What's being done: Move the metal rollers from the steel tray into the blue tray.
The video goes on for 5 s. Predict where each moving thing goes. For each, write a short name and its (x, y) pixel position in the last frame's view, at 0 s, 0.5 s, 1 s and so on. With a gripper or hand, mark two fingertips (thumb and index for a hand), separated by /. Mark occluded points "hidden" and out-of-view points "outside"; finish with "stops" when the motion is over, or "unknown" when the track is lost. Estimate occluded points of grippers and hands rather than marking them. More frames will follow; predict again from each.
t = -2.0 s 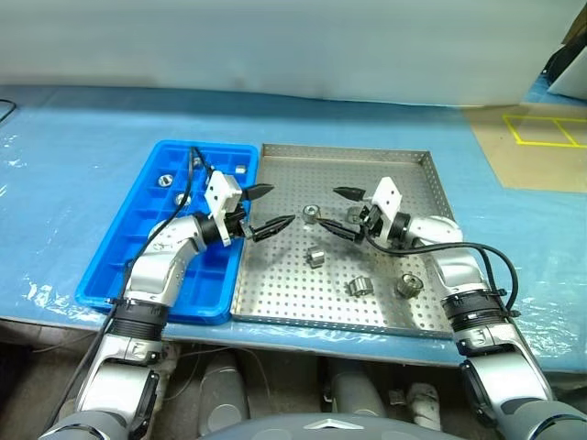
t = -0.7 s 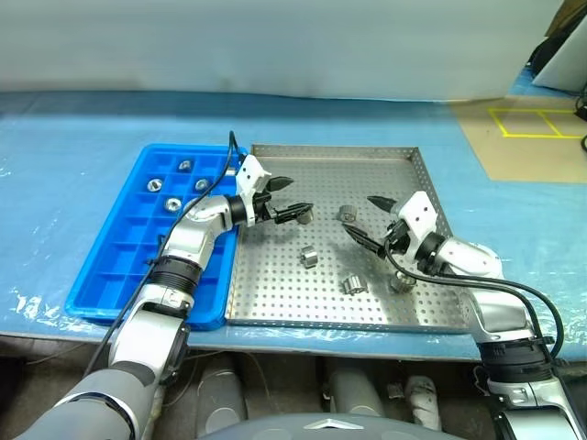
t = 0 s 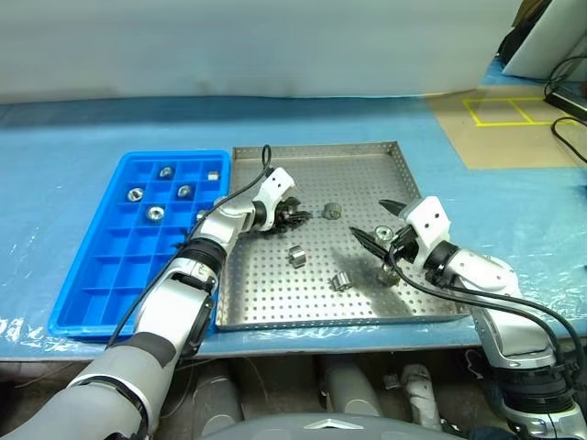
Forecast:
metal roller: (290, 214) (262, 173) hidden hidden hidden (142, 224) (134, 229) (136, 228) (148, 220) (167, 210) (169, 209)
metal roller: (297, 257) (302, 258) (315, 260) (323, 261) (327, 261) (316, 258) (306, 248) (291, 199) (220, 178) (154, 228) (142, 250)
metal roller: (332, 211) (340, 213) hidden hidden hidden (356, 216) (347, 214) (348, 214) hidden hidden hidden
metal roller: (341, 281) (347, 284) (360, 288) (368, 291) (372, 292) (362, 288) (355, 285) (356, 286) (366, 291) (378, 295) (380, 296)
metal roller: (383, 236) (386, 241) hidden hidden hidden (406, 247) (395, 243) (395, 244) hidden (434, 260) (432, 260)
metal roller: (390, 274) (394, 279) hidden hidden hidden (411, 287) (403, 282) (404, 283) (409, 289) hidden hidden
left gripper: (301, 202)/(313, 215) (272, 157)/(288, 163) (220, 162)/(241, 165) (179, 173)/(204, 171) (196, 148)/(231, 148) (305, 199)/(320, 228) (318, 236)/(322, 268) (300, 190)/(311, 207) (216, 167)/(236, 174) (144, 223)/(168, 218) (136, 226)/(167, 217)
right gripper: (379, 202)/(349, 227) (327, 171)/(305, 202) (298, 181)/(282, 213) (285, 190)/(270, 223) (293, 186)/(276, 218) (356, 192)/(337, 220) (353, 213)/(337, 245) (330, 199)/(316, 231) (273, 188)/(264, 222) (246, 201)/(241, 238) (253, 203)/(249, 240)

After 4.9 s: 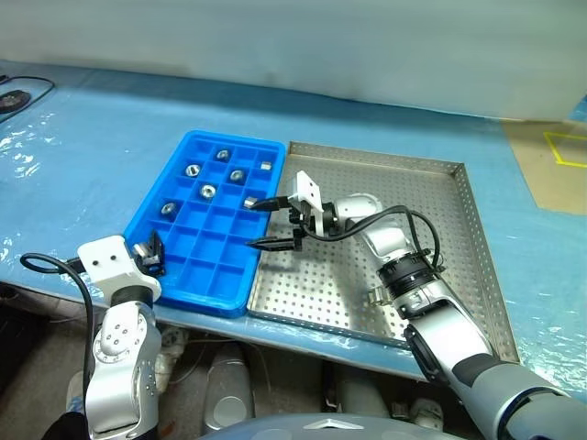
metal roller: (169, 209) hidden (131, 230) (105, 252) (78, 273) (61, 289) (66, 283) (73, 276) (83, 269) hidden hidden
metal roller: (142, 250) hidden (110, 292) (89, 320) (67, 347) (53, 367) (58, 360) (64, 353) (72, 342) hidden (144, 269)
metal roller: hidden hidden (345, 214) (327, 207) (308, 201) (290, 196) (290, 201) (282, 190) (247, 182) (185, 204) (184, 224)
metal roller: (380, 296) (380, 296) (352, 284) (337, 279) (321, 274) (311, 269) (316, 270) (319, 271) (340, 278) (378, 294) (383, 296)
metal roller: (432, 260) hidden (393, 242) (372, 233) (352, 225) (338, 218) (343, 219) (348, 221) (378, 231) (430, 252) (434, 255)
metal roller: hidden hidden (400, 280) (382, 270) (364, 261) (351, 253) (356, 254) (361, 255) (369, 258) hidden hidden
left gripper: (125, 241)/(154, 230) (180, 164)/(218, 162) (305, 161)/(328, 188) (306, 167)/(325, 187) (308, 172)/(322, 185) (301, 175)/(315, 184) (297, 181)/(315, 193) (291, 177)/(304, 183) (255, 170)/(264, 169) (181, 187)/(195, 186) (174, 203)/(197, 202)
right gripper: (249, 206)/(245, 244) (273, 192)/(265, 226) (355, 206)/(336, 235) (368, 208)/(345, 234) (381, 210)/(353, 233) (386, 211)/(357, 233) (380, 206)/(352, 230) (360, 198)/(333, 223) (321, 189)/(299, 215) (278, 190)/(264, 222) (267, 193)/(256, 226)
human hand: outside outside outside outside outside (552, 231)/(523, 216) (559, 236)/(530, 221) (568, 242)/(538, 227) (579, 253)/(550, 236) outside outside

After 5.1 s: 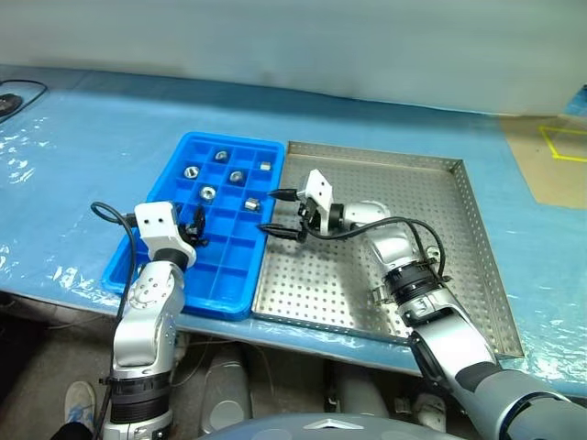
metal roller: hidden hidden hidden hidden (168, 209) (172, 206) hidden (145, 221) (130, 231) (120, 238) (127, 232)
metal roller: (144, 269) (143, 268) (143, 268) hidden (143, 265) (147, 262) hidden (122, 282) (110, 294) (101, 303) (108, 296)
metal roller: (187, 228) (207, 211) (212, 199) (207, 191) (207, 216) (222, 219) (225, 218) hidden (189, 233) (180, 237) (187, 233)
metal roller: (382, 295) hidden hidden hidden hidden hidden (372, 291) (360, 283) (352, 278) (337, 260) (298, 197)
metal roller: (432, 255) (430, 255) (428, 255) (426, 255) (427, 257) (429, 258) (420, 253) (403, 243) (390, 237) (382, 234) (390, 238)
metal roller: hidden (434, 295) (433, 295) (430, 295) (431, 297) (433, 298) (424, 293) (408, 282) (397, 274) (390, 271) (398, 276)
left gripper: (176, 206)/(201, 205) (210, 182)/(220, 179) (217, 165)/(220, 160) (198, 157)/(203, 152) (81, 140)/(84, 135) (139, 140)/(143, 136) (241, 155)/(254, 155) (321, 199)/(338, 215) (353, 240)/(361, 266) (345, 246)/(349, 268) (304, 189)/(314, 198)
right gripper: (267, 193)/(256, 226) (240, 194)/(228, 210) (223, 189)/(212, 196) (213, 177)/(205, 182) (221, 182)/(215, 187) (225, 184)/(218, 189) (288, 173)/(281, 177) (355, 169)/(346, 175) (382, 176)/(370, 182) (378, 177)/(366, 182) (340, 161)/(331, 167)

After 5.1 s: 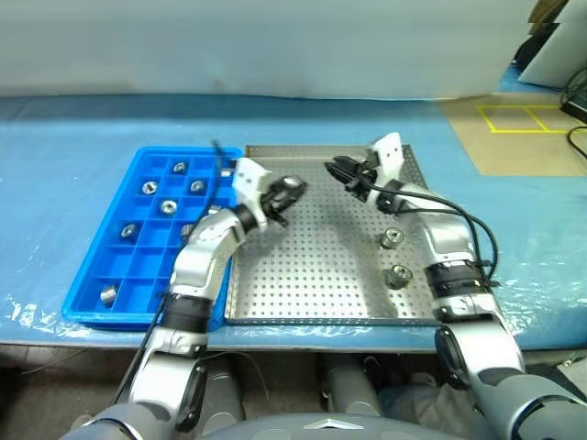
metal roller: (128, 231) hidden (166, 210) (163, 212) (162, 212) (150, 219) (140, 224) (143, 223) (148, 220) (170, 209) (179, 204)
metal roller: (109, 294) (145, 266) (141, 268) (139, 269) (138, 269) (128, 278) (118, 286) (120, 285) hidden hidden hidden
metal roller: (188, 232) (225, 220) hidden hidden hidden (344, 276) (338, 274) (332, 269) (297, 234) (243, 203) (231, 206)
metal roller: (290, 184) (192, 203) (184, 228) hidden hidden hidden (161, 255) hidden hidden (194, 238) hidden
metal roller: (392, 238) hidden hidden hidden hidden (409, 249) (401, 243) (404, 245) hidden (439, 266) (438, 265)
metal roller: (399, 277) hidden hidden hidden hidden (419, 291) hidden hidden (412, 289) (434, 302) (441, 306)
left gripper: (295, 178)/(307, 184) (182, 200)/(203, 194) (174, 226)/(195, 221) (187, 208)/(216, 206) (205, 183)/(243, 184) (285, 174)/(310, 198) (299, 190)/(317, 218) (286, 195)/(305, 224) (257, 193)/(281, 220) (222, 214)/(252, 237) (220, 220)/(252, 243)
right gripper: (333, 158)/(324, 164) (283, 176)/(275, 181) (290, 175)/(282, 181) (294, 176)/(286, 183) (298, 177)/(292, 185) (330, 209)/(323, 218) (313, 258)/(308, 275) (320, 252)/(312, 279) (287, 222)/(280, 241) (239, 194)/(231, 211) (232, 186)/(221, 207)
human hand: outside (286, 182)/(276, 158) (218, 229)/(212, 215) (272, 262)/(263, 246) (341, 295)/(331, 279) (353, 263)/(334, 255) outside outside outside outside outside

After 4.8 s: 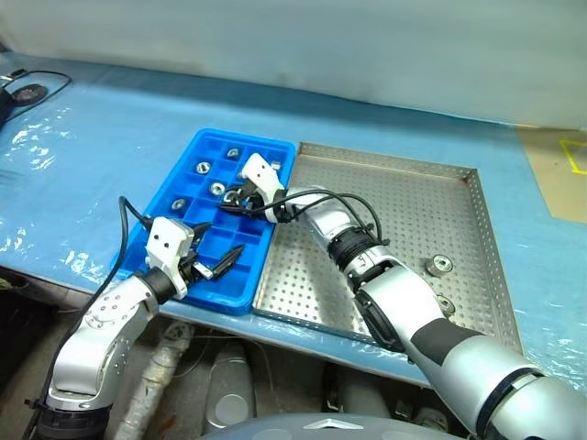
metal roller: (179, 204) (178, 204) (164, 213) (141, 225) (123, 235) (160, 215) (188, 202) (191, 201) (195, 200) (194, 202) (152, 222)
metal roller: hidden (153, 257) (140, 268) (119, 285) (103, 298) hidden hidden (164, 252) (166, 252) hidden hidden
metal roller: (232, 198) (230, 218) hidden hidden (181, 238) hidden hidden hidden hidden hidden hidden
metal roller: hidden hidden hidden hidden (146, 265) (178, 248) (202, 235) (205, 235) (210, 234) (208, 236) (171, 254)
metal roller: (439, 266) (436, 263) (422, 254) (402, 242) (378, 225) (283, 216) (217, 230) (207, 251) (204, 258) hidden hidden
metal roller: (442, 307) (439, 303) (426, 295) (407, 283) (393, 274) (425, 297) (447, 314) (448, 318) (451, 320) (448, 318) (414, 292)
left gripper: (212, 224)/(245, 246) (232, 214)/(262, 239) (264, 211)/(290, 238) (292, 212)/(312, 242) (308, 210)/(325, 241) (238, 228)/(266, 253) (191, 247)/(227, 266) (193, 256)/(230, 273) (198, 257)/(235, 276) (229, 242)/(260, 265) (277, 226)/(297, 254)
right gripper: (226, 189)/(217, 206) (242, 182)/(227, 209) (290, 192)/(273, 216) (342, 211)/(325, 226) (374, 219)/(359, 225) (274, 208)/(265, 223) (208, 221)/(203, 244) (199, 242)/(195, 266) (197, 245)/(193, 272) (224, 227)/(216, 258) (315, 207)/(296, 228)

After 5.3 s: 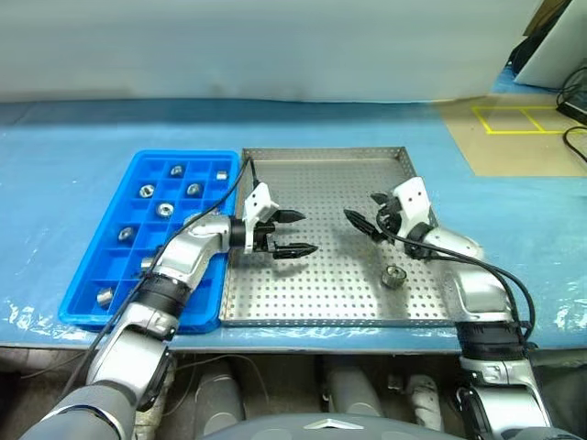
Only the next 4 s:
metal roller: (127, 234) (107, 249) (92, 260) (102, 250) (122, 233) hidden hidden hidden (146, 224)
metal roller: (105, 296) (89, 316) (76, 329) (74, 331) hidden hidden hidden hidden hidden
metal roller: hidden hidden (156, 255) (153, 256) hidden hidden (222, 223) hidden hidden
metal roller: (149, 265) (132, 279) (120, 289) (117, 291) hidden hidden hidden (181, 246) hidden
metal roller: hidden hidden hidden hidden (168, 294) (179, 285) (191, 277) (186, 279) (179, 282)
metal roller: (393, 277) (379, 269) (364, 264) (333, 237) (288, 206) (267, 227) (247, 249) (229, 261) (222, 263)
left gripper: (306, 216)/(318, 247) (318, 214)/(328, 245) (314, 210)/(324, 242) (278, 200)/(292, 229) (238, 189)/(261, 215) (230, 188)/(255, 212) (222, 187)/(250, 210) (234, 174)/(261, 198) (250, 170)/(276, 194)
right gripper: (371, 195)/(344, 210) (388, 216)/(362, 233) (382, 241)/(362, 257) (336, 225)/(325, 237) (296, 186)/(284, 200) (288, 185)/(276, 202) (279, 183)/(268, 204) (307, 174)/(288, 193) (334, 163)/(308, 180)

